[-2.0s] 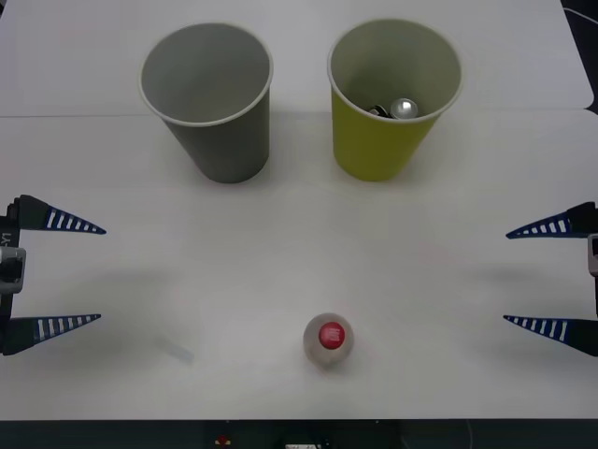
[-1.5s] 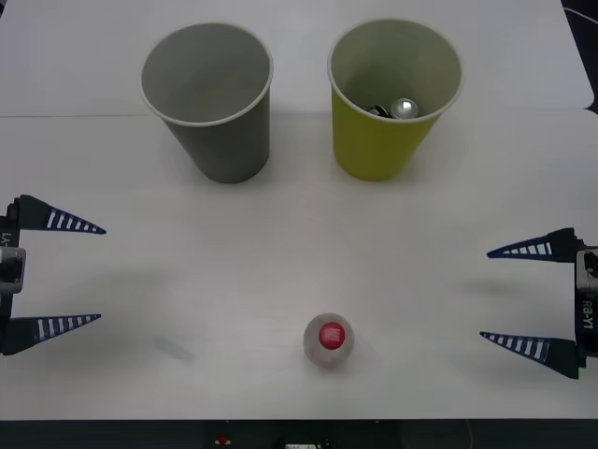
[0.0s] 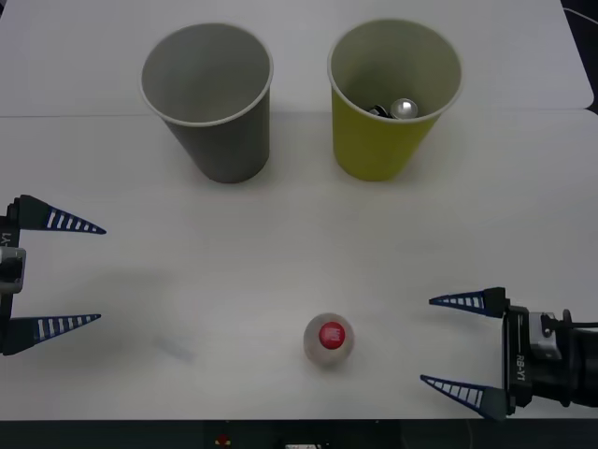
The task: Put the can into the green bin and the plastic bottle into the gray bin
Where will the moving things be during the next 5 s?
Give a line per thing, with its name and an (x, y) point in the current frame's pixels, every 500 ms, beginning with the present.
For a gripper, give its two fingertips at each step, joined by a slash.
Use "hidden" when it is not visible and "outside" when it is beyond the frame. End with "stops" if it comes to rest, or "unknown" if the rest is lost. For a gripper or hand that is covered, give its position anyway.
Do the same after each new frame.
plastic bottle with red cap: (329, 340) (329, 340) (329, 340) (327, 338) (323, 333) (325, 329) (348, 318) (384, 299) (398, 276) (363, 229) (315, 156)
robot's right gripper: (424, 375)/(431, 305) (385, 377)/(393, 306) (353, 374)/(363, 305) (324, 378)/(335, 307) (300, 361)/(310, 308) (302, 338)/(305, 323) (334, 327)/(336, 312) (384, 303)/(385, 288) (377, 275)/(380, 261) (339, 227)/(345, 212) (275, 148)/(285, 136)

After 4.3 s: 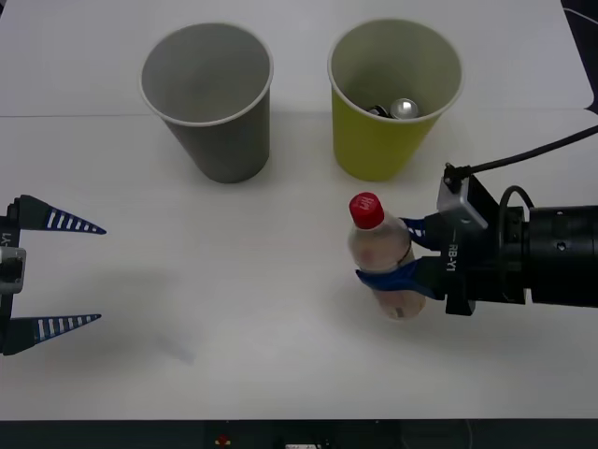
plastic bottle with red cap: (386, 259) (336, 194) (291, 112) (251, 34) (211, 6) (197, 11) (191, 27) (206, 95) (214, 124) stops
robot's right gripper: (359, 256)/(364, 241) (306, 187)/(314, 174) (250, 95)/(261, 84) outside outside outside outside outside outside outside outside

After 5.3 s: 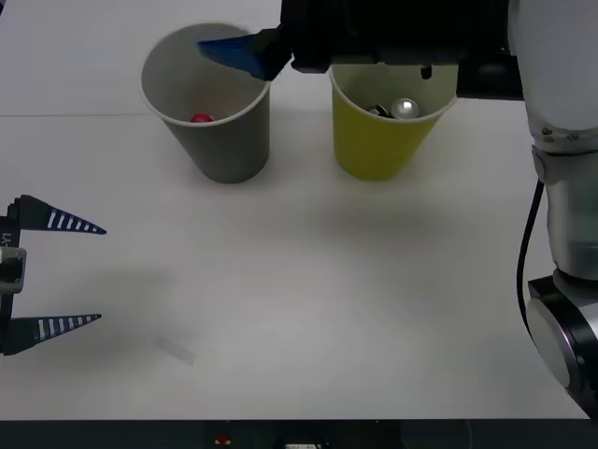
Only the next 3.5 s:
robot's right gripper: (204, 40)/outside (263, 136)/(307, 76) (320, 209)/(356, 144) (371, 263)/(398, 196) (409, 296)/(430, 226) (438, 306)/(451, 234) (475, 312)/(482, 236) (504, 307)/(505, 228)

